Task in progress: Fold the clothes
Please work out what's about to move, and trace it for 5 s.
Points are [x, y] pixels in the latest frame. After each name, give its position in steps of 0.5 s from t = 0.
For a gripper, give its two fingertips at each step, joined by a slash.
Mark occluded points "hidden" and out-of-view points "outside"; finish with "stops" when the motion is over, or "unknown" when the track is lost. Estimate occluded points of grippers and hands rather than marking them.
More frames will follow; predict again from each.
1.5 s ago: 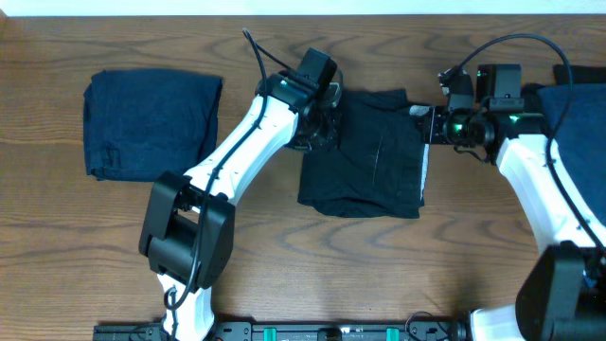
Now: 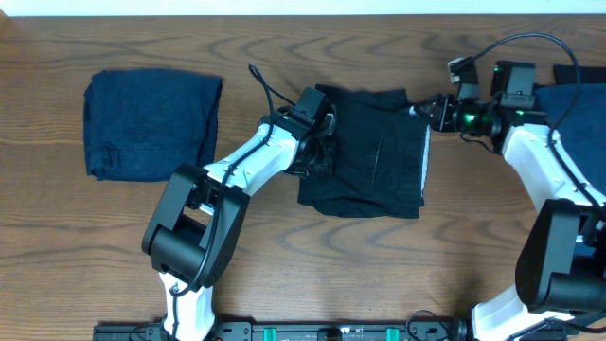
robot's left gripper: [323, 157]/[324, 157] [323, 157]/[324, 157] [323, 157]/[324, 157] [322, 158]/[323, 158] [321, 158]/[322, 158] [321, 157]/[322, 158] [321, 157]/[322, 158] [321, 157]/[322, 158] [318, 160]/[319, 160] [329, 138]/[330, 138] [393, 156]/[394, 157]
robot's right gripper: [415, 107]/[419, 107] [409, 109]/[420, 110] [413, 100]/[417, 101] [410, 107]/[422, 111] [394, 120]/[406, 127] [383, 102]/[392, 105] [406, 121]/[406, 121] [403, 126]/[403, 126] [404, 118]/[404, 118] [428, 76]/[430, 76] [481, 107]/[503, 115]

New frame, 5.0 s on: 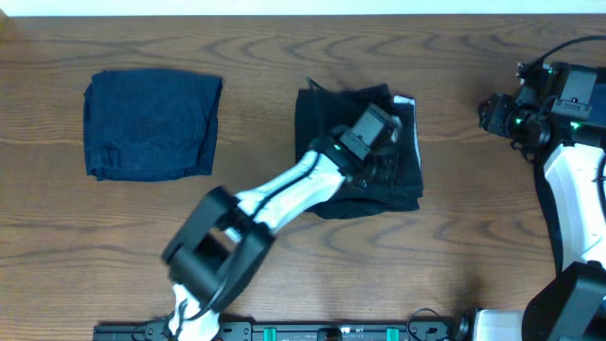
black shorts with white waistband: [359, 152] [335, 158] [312, 164] stops
robot's left gripper: [393, 156]/[394, 157] [325, 209]/[326, 209] [272, 164]/[273, 164] [293, 137]/[297, 138] [281, 148]/[284, 148] [281, 153]/[284, 154] stops
robot's right gripper: [481, 107]/[503, 115] [472, 111]/[500, 119] [421, 135]/[438, 136] [397, 156]/[397, 156] [376, 165]/[376, 165] [355, 175]/[355, 175] [360, 206]/[360, 206] [377, 208]/[377, 208] [375, 175]/[375, 175] [359, 169]/[359, 169] [347, 177]/[347, 177]

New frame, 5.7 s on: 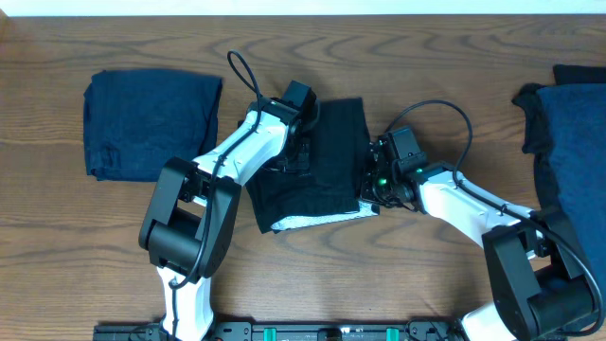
black shorts with white waistband: [310, 165] [327, 166] [330, 166] [330, 166] [330, 166] [330, 166] [330, 166] [330, 166] [330, 166] [330, 166] [324, 170]
robot's left gripper: [283, 156]/[284, 157] [284, 157]/[284, 158] [286, 126]/[287, 126] [300, 164]/[301, 164] [299, 192]/[300, 192] [308, 172]/[309, 173] [327, 215]/[328, 215] [321, 219]/[321, 219] [322, 177]/[323, 177] [305, 204]/[306, 204] [278, 206]/[279, 206]
robot's right gripper: [357, 191]/[357, 191] [383, 189]/[384, 190] [389, 175]/[394, 177] [382, 175]/[382, 175] [377, 189]/[377, 189] [384, 170]/[384, 170] [389, 175]/[389, 175] [387, 183]/[387, 183] [409, 155]/[445, 164] [456, 157]/[500, 175] [456, 157]/[501, 175]

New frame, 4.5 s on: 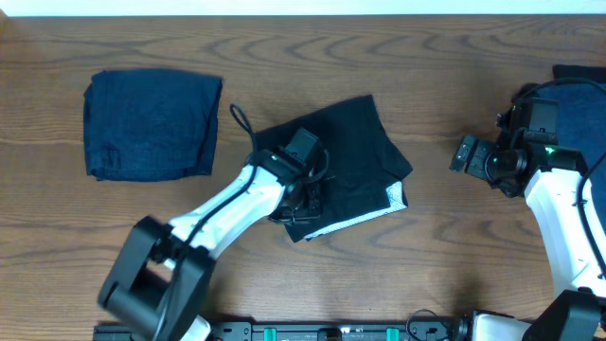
black shorts with white waistband: [330, 166] [324, 170] [317, 174] [313, 176] [313, 176] [313, 176] [312, 174] [307, 170] [293, 158] [236, 118] [181, 97]
robot's left gripper: [305, 204]/[306, 204] [278, 206]/[279, 206] [257, 175]/[258, 176] [221, 156]/[259, 159] [234, 177]/[274, 180] [227, 171]/[267, 171] [234, 181]/[267, 181] [254, 180]/[256, 180] [244, 148]/[245, 148] [199, 112]/[200, 112] [125, 93]/[127, 93]

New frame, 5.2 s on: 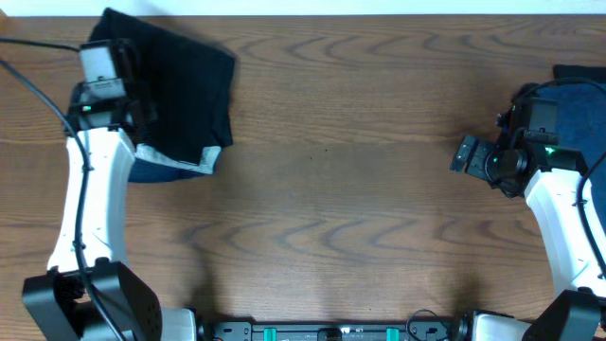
black shorts with white waistband: [159, 94] [148, 107] [140, 118] stops
robot's left gripper: [102, 99]/[103, 99] [87, 110]/[88, 110] [47, 136]/[82, 124] [34, 126]/[50, 113] [77, 147]/[78, 146] [81, 166]/[82, 165] [83, 97]/[84, 96] [136, 99]/[178, 86] stops

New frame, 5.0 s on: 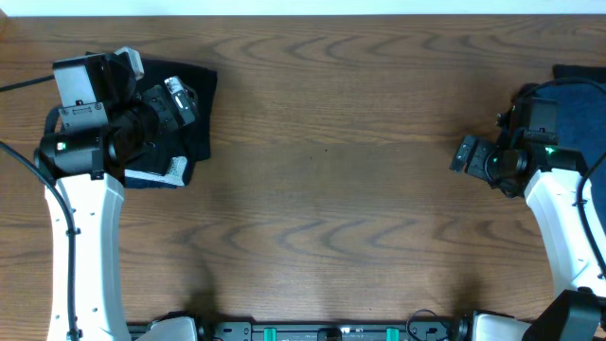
robot's left gripper: [133, 103]/[181, 88] [133, 103]/[181, 88] [133, 103]/[182, 88] [133, 103]/[181, 88] [133, 103]/[182, 88] [133, 103]/[182, 88] [133, 103]/[182, 88] [133, 103]/[182, 88] [133, 103]/[182, 88] [133, 103]/[182, 88] [101, 103]/[159, 87]
robot's right gripper: [457, 157]/[501, 175] [457, 141]/[509, 154] [479, 222]/[540, 213] [464, 216]/[520, 212] [459, 180]/[509, 182] [453, 183]/[504, 187] [447, 189]/[501, 189] stops

